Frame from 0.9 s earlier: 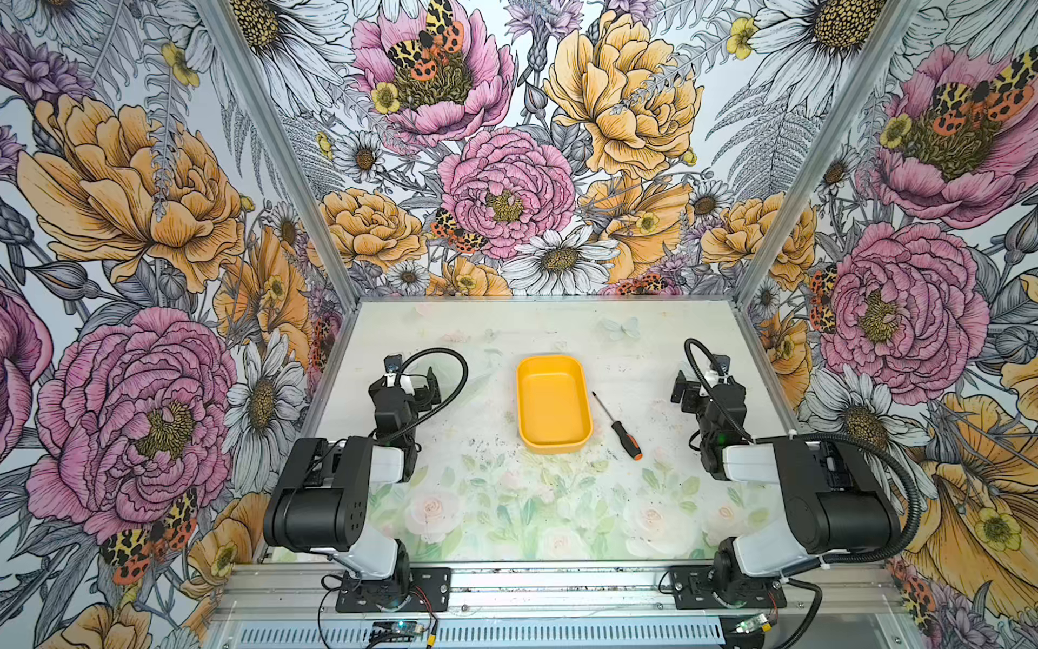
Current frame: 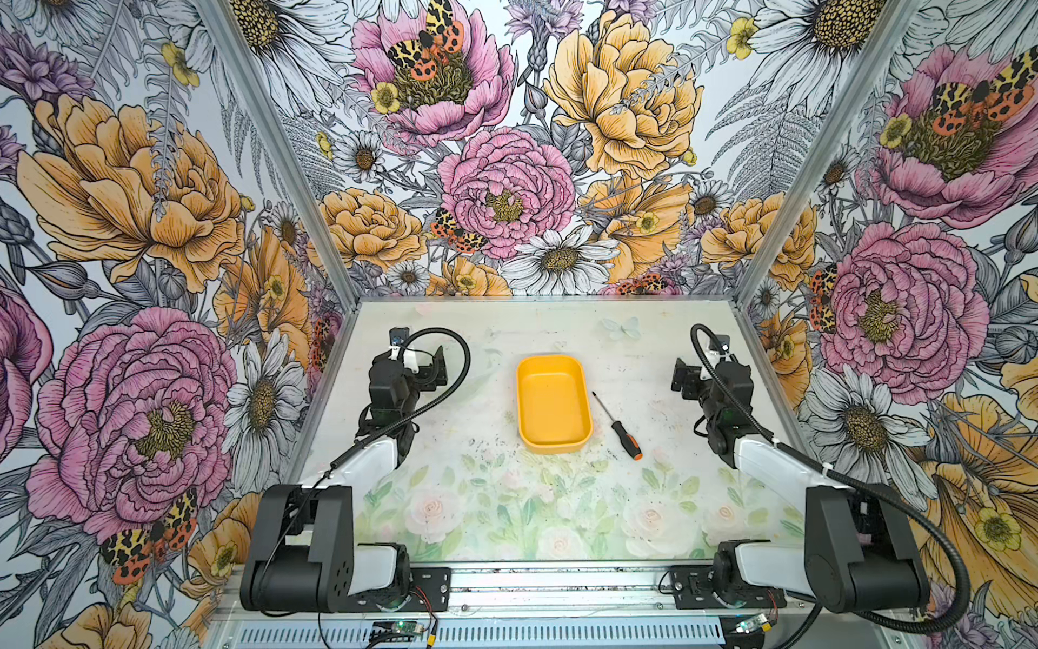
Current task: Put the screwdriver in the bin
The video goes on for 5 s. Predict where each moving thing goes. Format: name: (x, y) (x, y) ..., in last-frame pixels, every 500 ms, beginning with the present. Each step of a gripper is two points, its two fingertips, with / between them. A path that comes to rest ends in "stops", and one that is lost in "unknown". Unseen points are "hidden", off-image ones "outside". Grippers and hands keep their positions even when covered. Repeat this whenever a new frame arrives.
black and orange screwdriver: (620, 428) (620, 428) (620, 428) (620, 428) (627, 401) (635, 366) hidden hidden hidden hidden hidden
left gripper: (409, 347)/(441, 346) (444, 359)/(470, 360) (464, 366)/(483, 371) (470, 368)/(486, 376) (470, 369)/(487, 377) (470, 370)/(487, 378) (468, 369)/(484, 377) (464, 370)/(480, 378) stops
right gripper: (676, 359)/(707, 360) (630, 414)/(642, 398) (617, 441)/(623, 417) (620, 443)/(619, 423) (625, 418)/(625, 398) (629, 386)/(634, 366) (594, 384)/(600, 366) (544, 400)/(549, 386) (540, 416)/(546, 402) (549, 426)/(558, 415) (555, 434)/(567, 425)

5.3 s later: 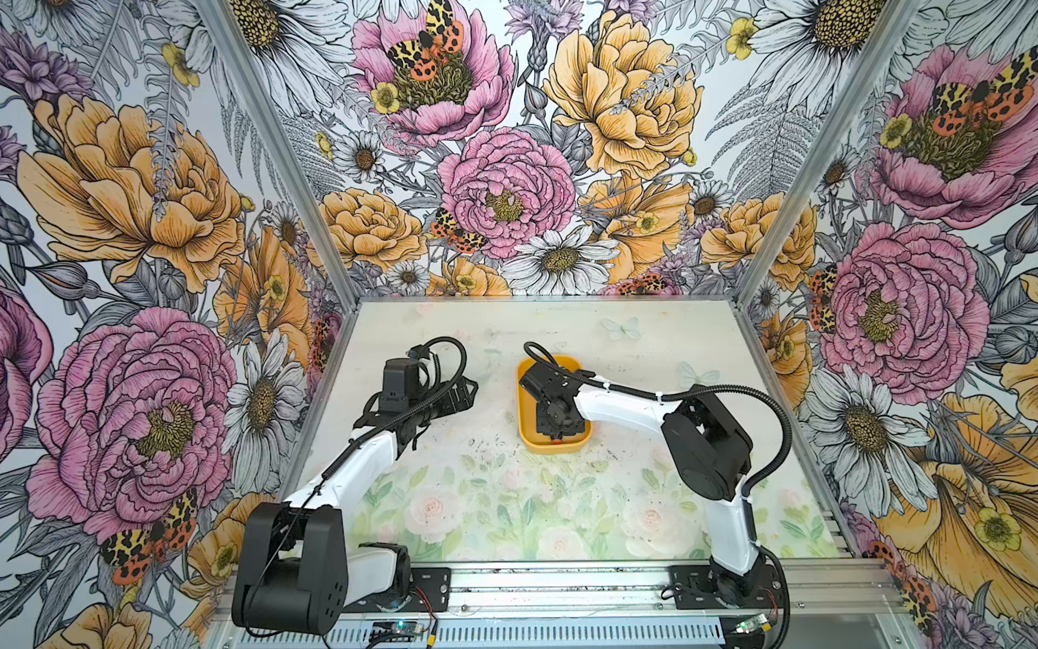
left gripper: (462, 376)/(478, 385) (462, 376)/(478, 385) (453, 369)/(472, 375) (436, 365)/(459, 368) (406, 365)/(433, 363) (401, 365)/(428, 362) (401, 375)/(428, 372) stops
right gripper: (556, 436)/(569, 428) (550, 436)/(579, 430) (593, 407)/(607, 390) (637, 386)/(646, 369) (679, 378)/(701, 375) stops

